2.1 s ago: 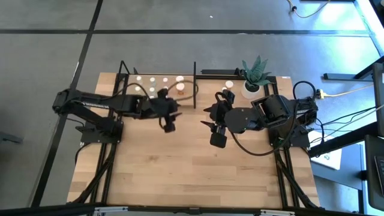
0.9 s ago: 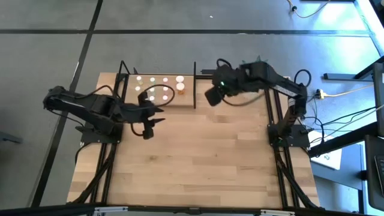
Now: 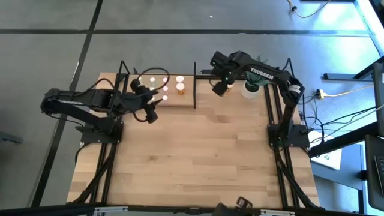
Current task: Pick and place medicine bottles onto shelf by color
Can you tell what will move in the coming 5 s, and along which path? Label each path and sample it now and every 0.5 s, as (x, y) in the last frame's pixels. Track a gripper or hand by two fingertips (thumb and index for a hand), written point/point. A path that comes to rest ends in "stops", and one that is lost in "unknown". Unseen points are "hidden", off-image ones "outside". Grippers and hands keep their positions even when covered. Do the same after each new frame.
human hand: outside (248, 213)/(245, 203) (247, 211)/(241, 201) (244, 206)/(242, 197) (244, 203)/(243, 195) (245, 204)/(243, 196) (245, 204)/(244, 196) (245, 204)/(244, 196) stops
robot's right gripper: (221, 89)/(225, 84) (227, 95)/(226, 88) (225, 96)/(223, 89) (224, 93)/(222, 87) stops

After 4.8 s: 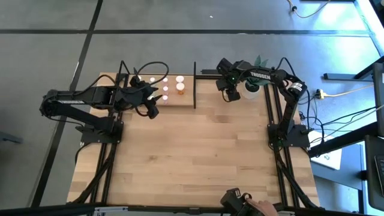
robot's left gripper: (159, 89)/(162, 95) (159, 89)/(162, 95) (158, 90)/(162, 95) (156, 91)/(160, 97) (157, 96)/(160, 102) (158, 101)/(160, 108) (158, 104)/(160, 110) (158, 104)/(160, 110) (158, 104)/(160, 110) (158, 104)/(160, 110) (162, 115)/(163, 122)
robot's right gripper: (227, 93)/(225, 88) (226, 93)/(226, 89) (225, 97)/(225, 92) (217, 108)/(216, 103) (198, 113)/(197, 107) (186, 125)/(185, 119) (189, 131)/(188, 126) (190, 132)/(189, 127) (189, 134)/(188, 127) (191, 134)/(190, 126) (195, 131)/(195, 121)

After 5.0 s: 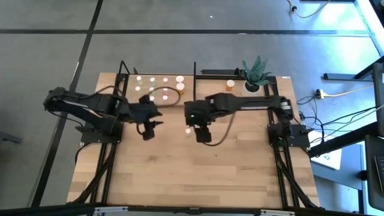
robot's left gripper: (162, 115)/(163, 122) (179, 128)/(180, 134) (186, 131)/(187, 137) (186, 131)/(187, 137) (187, 133)/(187, 139) (187, 127)/(189, 135) (186, 123)/(189, 134) (187, 125)/(190, 136) (189, 126)/(191, 137) (188, 128)/(189, 134) (188, 130)/(189, 133)
robot's right gripper: (195, 131)/(195, 121) (208, 131)/(206, 119) (217, 131)/(215, 119) (217, 131)/(214, 120) stops

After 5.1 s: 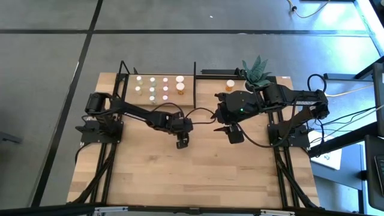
robot's left gripper: (188, 131)/(188, 134) (177, 123)/(178, 126) (147, 107)/(150, 109) (134, 102)/(138, 102) (133, 103)/(137, 103) (134, 98)/(137, 99) stops
robot's right gripper: (214, 131)/(211, 119) (213, 131)/(210, 119) (208, 129)/(206, 117) (205, 118)/(205, 106) (205, 118)/(205, 105) (205, 118)/(205, 105) (204, 112)/(206, 100) stops

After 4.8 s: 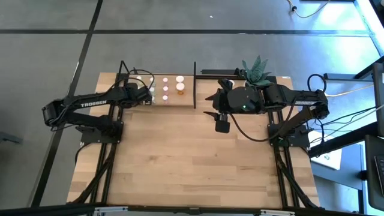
robot's left gripper: (135, 98)/(139, 98) (135, 98)/(139, 98) (137, 100)/(141, 100) (135, 100)/(142, 99) (132, 98)/(141, 98) (141, 92)/(148, 97) (153, 104)/(155, 114) (158, 105)/(160, 116) (161, 99)/(165, 109) (160, 93)/(164, 101) (162, 92)/(165, 101)
robot's right gripper: (204, 112)/(206, 100) (204, 112)/(206, 100) (204, 112)/(206, 100) (204, 112)/(206, 100) (204, 112)/(206, 100) (204, 112)/(206, 100) (204, 112)/(205, 100) (208, 92)/(214, 84) (222, 75)/(229, 70) (226, 80)/(231, 74) (226, 82)/(231, 75)

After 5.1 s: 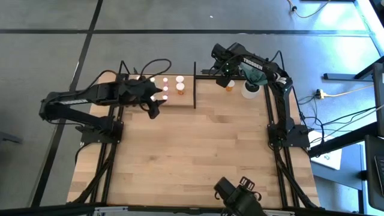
human hand: (253, 205)/(257, 195) (254, 203)/(257, 194) (246, 208)/(246, 193) (247, 203)/(250, 191) (249, 199)/(254, 189) (250, 197)/(256, 188) (249, 198)/(255, 190) (249, 200)/(254, 193) (248, 203)/(252, 197) (243, 213)/(248, 206) outside
robot's right gripper: (227, 82)/(231, 75) (228, 83)/(232, 76) (224, 81)/(225, 73) (226, 84)/(228, 77) (225, 84)/(227, 76) (229, 86)/(232, 76) (229, 90)/(232, 80) (228, 92)/(231, 82) (229, 90)/(231, 84) (227, 95)/(228, 89) (223, 108)/(224, 101)

